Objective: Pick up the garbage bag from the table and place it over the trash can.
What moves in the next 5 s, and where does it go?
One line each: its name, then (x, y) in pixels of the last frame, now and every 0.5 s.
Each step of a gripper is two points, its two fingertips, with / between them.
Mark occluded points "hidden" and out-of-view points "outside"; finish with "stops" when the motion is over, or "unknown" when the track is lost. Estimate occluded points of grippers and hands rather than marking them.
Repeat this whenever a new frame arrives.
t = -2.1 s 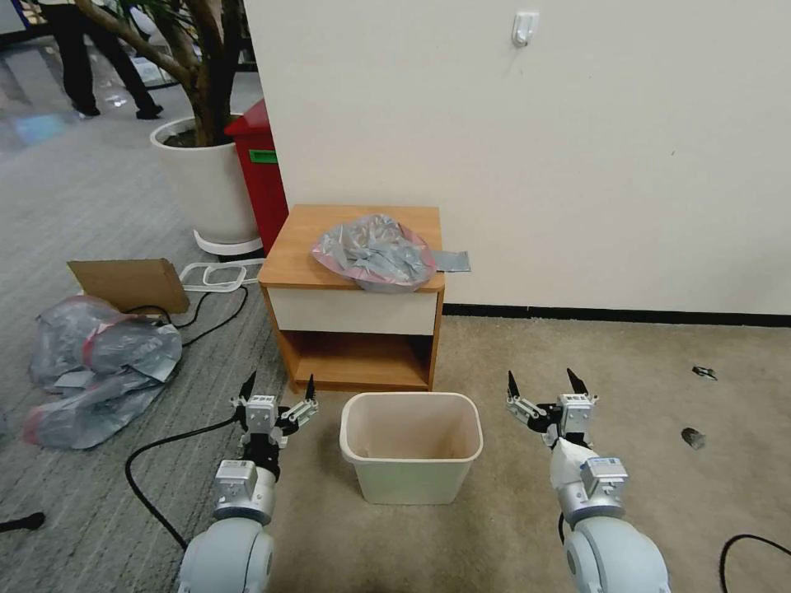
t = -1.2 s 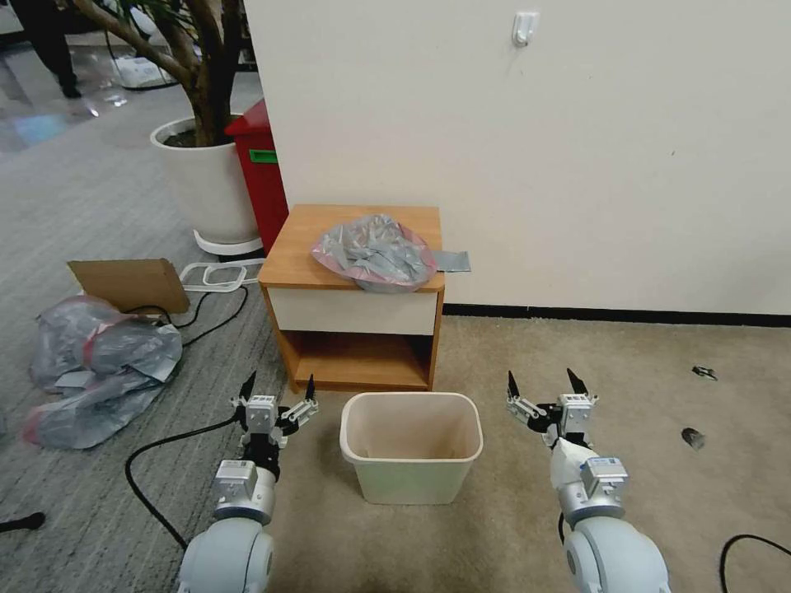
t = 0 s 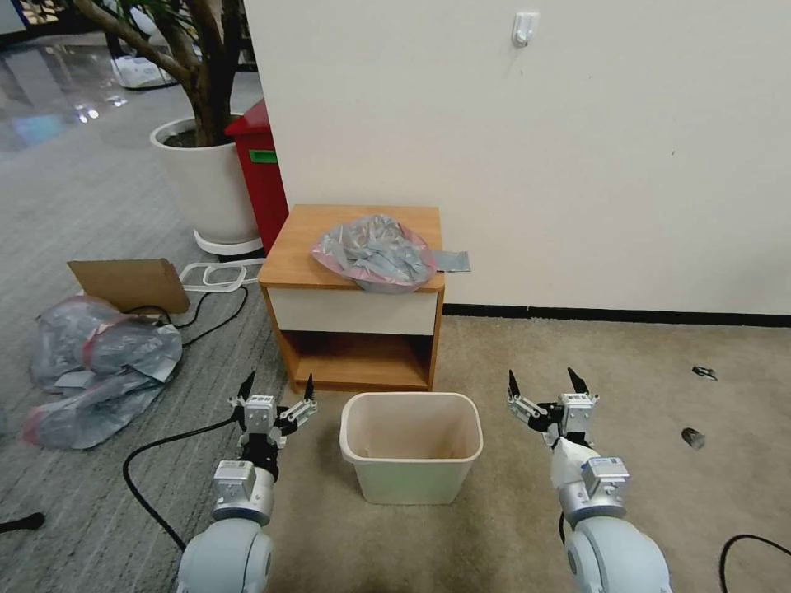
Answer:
gray garbage bag with pink rim: (376, 253) (376, 253) (376, 253) (376, 253) (376, 253) (376, 253) (376, 253) (375, 256) (366, 294) (351, 390) (347, 452)
robot's left gripper: (256, 373)/(312, 374) (224, 374)/(285, 373) (171, 367)/(245, 364) (154, 374)/(232, 371) (156, 382)/(232, 377) (149, 382)/(224, 376) (150, 385)/(224, 379) (154, 386)/(228, 381) stops
robot's right gripper: (569, 371)/(511, 373) (625, 350)/(558, 343) (633, 346)/(565, 333) (588, 341)/(544, 319) (505, 313)/(491, 278) (457, 290)/(448, 255) (462, 277)/(456, 255) (455, 262)/(455, 259) (453, 274)/(453, 274) (429, 387)/(429, 387) (437, 399)/(437, 399)

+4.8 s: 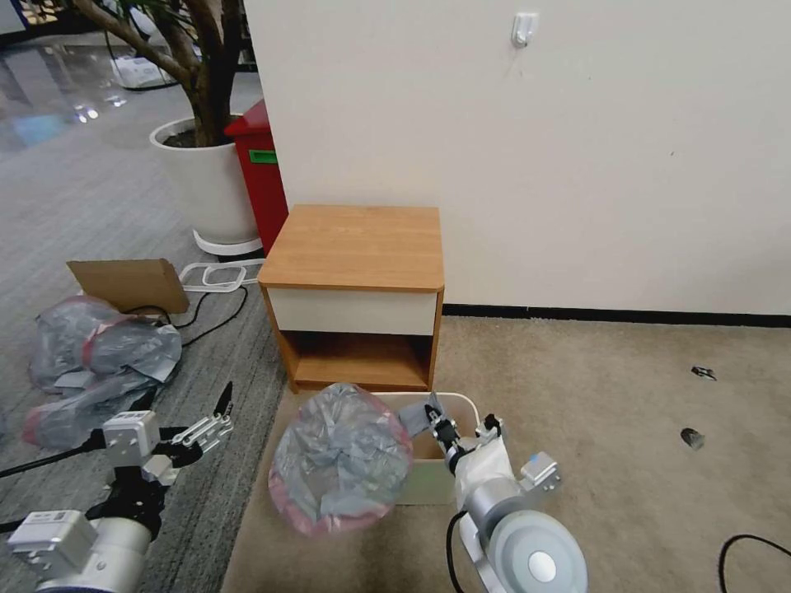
gray garbage bag with pink rim: (344, 457) (351, 444) (367, 458) (368, 460) (369, 459) (370, 457) (372, 457) (377, 456) (381, 456) (389, 451) (391, 447)
robot's left gripper: (158, 387)/(232, 382) (162, 386)/(236, 382) (164, 384)/(237, 380) (165, 383)/(239, 380) (174, 381)/(247, 379) (266, 388)/(328, 400) (275, 429)/(330, 432) (295, 442)/(343, 444) (308, 434)/(354, 438) (327, 416)/(370, 421) (330, 423)/(371, 428)
robot's right gripper: (428, 407)/(428, 407) (442, 409)/(439, 404) (468, 422)/(452, 395) (470, 423)/(444, 383) (507, 411)/(476, 372) (541, 420)/(507, 380) (565, 425)/(530, 383) (570, 426)/(537, 384) (566, 427)/(534, 384) (572, 432)/(539, 388) (574, 430)/(540, 386)

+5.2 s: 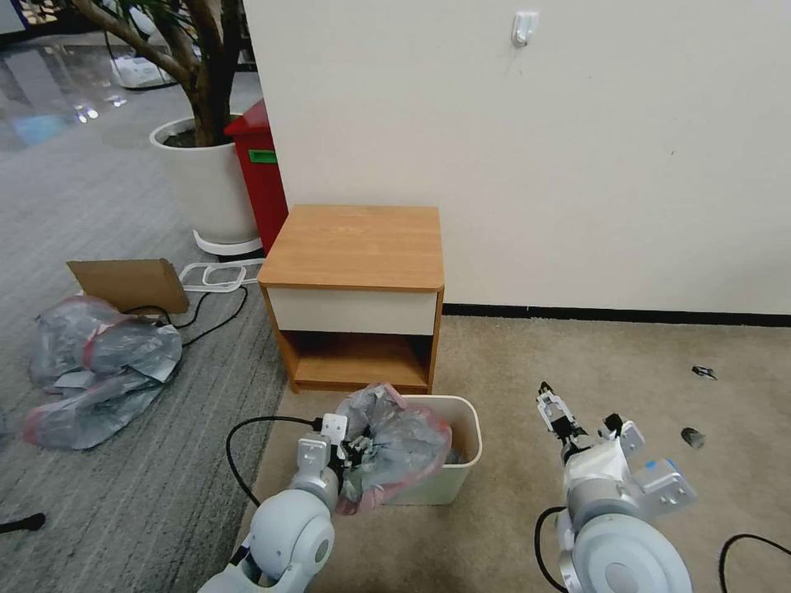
gray garbage bag with pink rim: (389, 446) (384, 433) (378, 419) (372, 405) (373, 404) (374, 404) (374, 403) (391, 392) (407, 380) (406, 372) (399, 364)
cream plastic trash can: (412, 448) (411, 433) (410, 415) (409, 397) (409, 395) (408, 394) (408, 393) (412, 393) (416, 393) (410, 384) (401, 373)
robot's left gripper: (336, 424)/(370, 428) (357, 424)/(364, 425) (345, 383)/(348, 383) (344, 360)/(347, 360) (350, 357)/(354, 357) (350, 358)/(353, 359) (341, 363)/(345, 363) (344, 368)/(347, 368) (345, 365)/(348, 365) (340, 357)/(343, 357) (330, 354)/(333, 353)
robot's right gripper: (579, 429)/(545, 385) (584, 421)/(549, 377) (564, 355)/(522, 327) (469, 363)/(418, 368) (450, 388)/(409, 380) (426, 385)/(412, 380) (424, 377)/(424, 377) (476, 323)/(475, 323) (501, 318)/(501, 318) (514, 324)/(507, 321) (508, 358)/(477, 344)

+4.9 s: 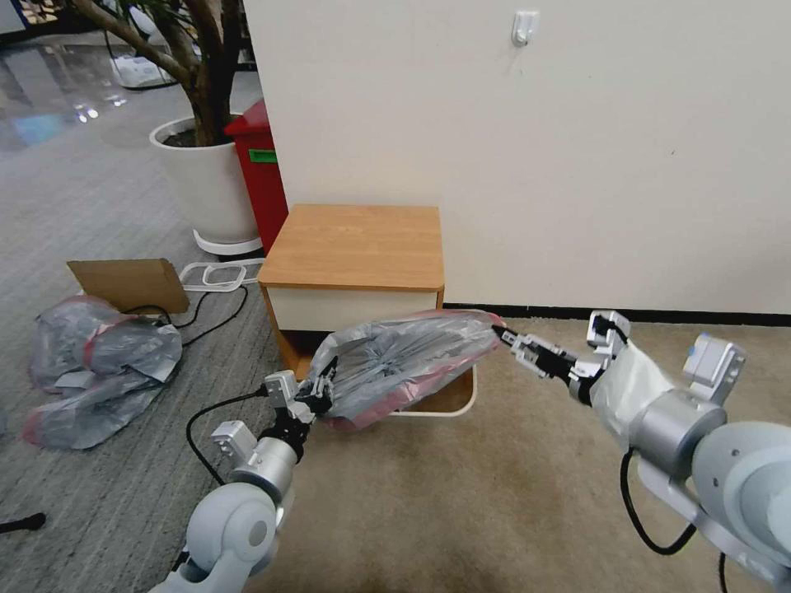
robot's left gripper: (332, 356)/(335, 355) (328, 346)/(331, 345) (335, 344)/(338, 344) (338, 345)/(341, 345) (335, 348)/(338, 347) (325, 347)/(328, 346) (323, 350)/(326, 349) (314, 358)/(317, 357) (324, 362)/(326, 360) (335, 364)/(337, 362) (336, 362)/(338, 361)
robot's right gripper: (520, 345)/(493, 333) (466, 387)/(428, 362) (456, 382)/(423, 356) (440, 372)/(427, 362) (432, 373)/(431, 373) (450, 401)/(450, 400) (463, 411)/(452, 405) (498, 369)/(466, 355) (512, 349)/(478, 327) (496, 342)/(476, 319) (490, 332)/(484, 325)

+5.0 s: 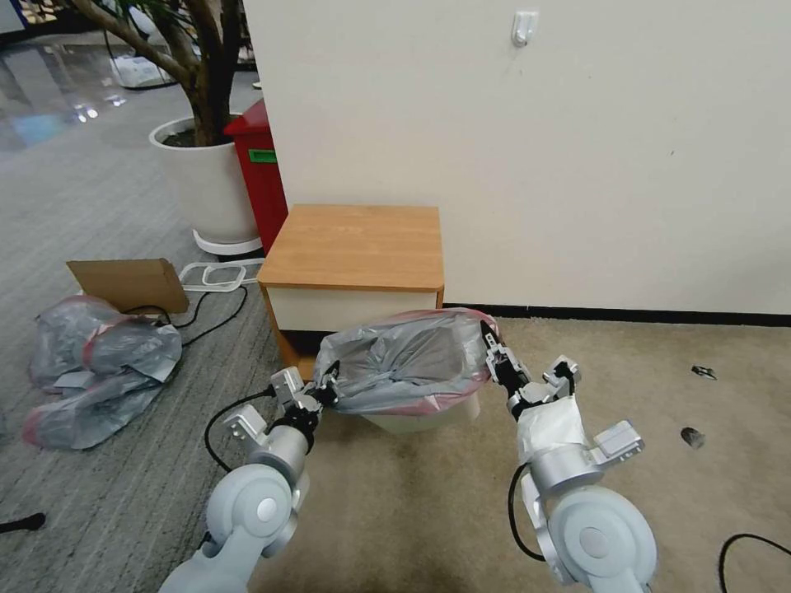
gray garbage bag with pink rim: (405, 362) (407, 359) (403, 361) (399, 358) (398, 357) (398, 352) (395, 357) (387, 371) (387, 383) (395, 381) (402, 379)
cream plastic trash can: (405, 376) (409, 374) (404, 372) (405, 368) (403, 363) (402, 362) (398, 367) (390, 380) (389, 387) (398, 384) (404, 382)
robot's left gripper: (336, 362)/(338, 361) (339, 366)/(341, 365) (335, 358)/(337, 356) (339, 359)/(341, 358) (333, 352)/(335, 350) (333, 351)/(335, 349) (327, 356)/(329, 354) (322, 369)/(325, 368) (329, 355)/(333, 355) (337, 347)/(341, 348) (343, 344)/(347, 344)
robot's right gripper: (490, 332)/(484, 325) (489, 320)/(489, 320) (485, 342)/(485, 342) (480, 335)/(480, 334) (482, 342)/(481, 342) (481, 345)/(480, 345) (495, 356)/(483, 354) (504, 293)/(465, 299) (375, 370)/(364, 386) (378, 381)/(377, 381) (389, 379)/(389, 379)

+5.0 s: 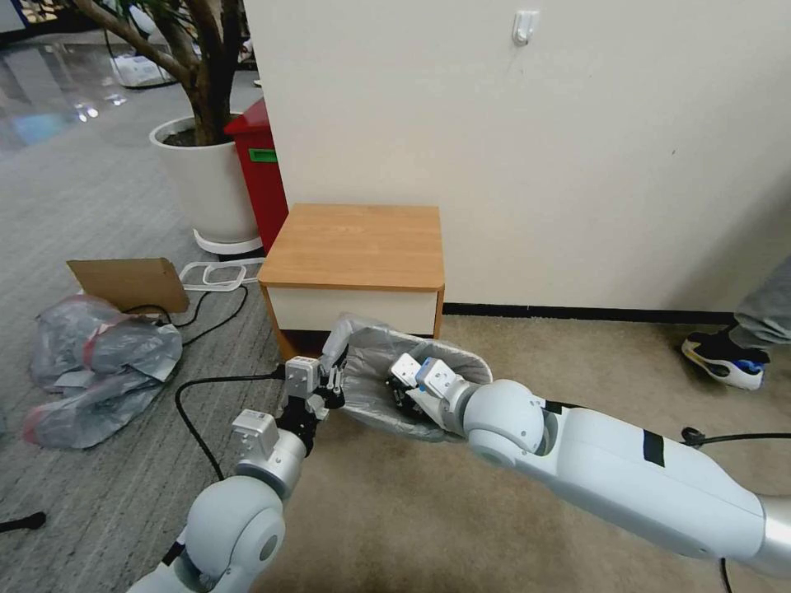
gray garbage bag with pink rim: (402, 379) (403, 376) (407, 378) (407, 380) (400, 380) (392, 388) (400, 430) (417, 472) (421, 484) stops
cream plastic trash can: (404, 382) (406, 380) (410, 382) (410, 383) (402, 384) (394, 394) (402, 438) (418, 480) (423, 490) stops
robot's left gripper: (343, 344)/(347, 344) (348, 338)/(352, 339) (353, 335)/(357, 336) (357, 336)/(361, 337) (344, 340)/(348, 341) (334, 362)/(338, 362) (337, 413)/(340, 412) (360, 453)/(363, 452) (340, 448)/(368, 446) (308, 426)/(361, 423) (227, 379)/(290, 382)
robot's right gripper: (389, 379)/(389, 379) (388, 371)/(388, 372) (393, 375)/(393, 375) (395, 377)/(395, 377) (391, 381)/(391, 381) (384, 373)/(384, 373) (490, 323)/(473, 327) (572, 339)/(517, 340) (574, 342)/(511, 343) (581, 359)/(519, 354) (606, 375)/(542, 368)

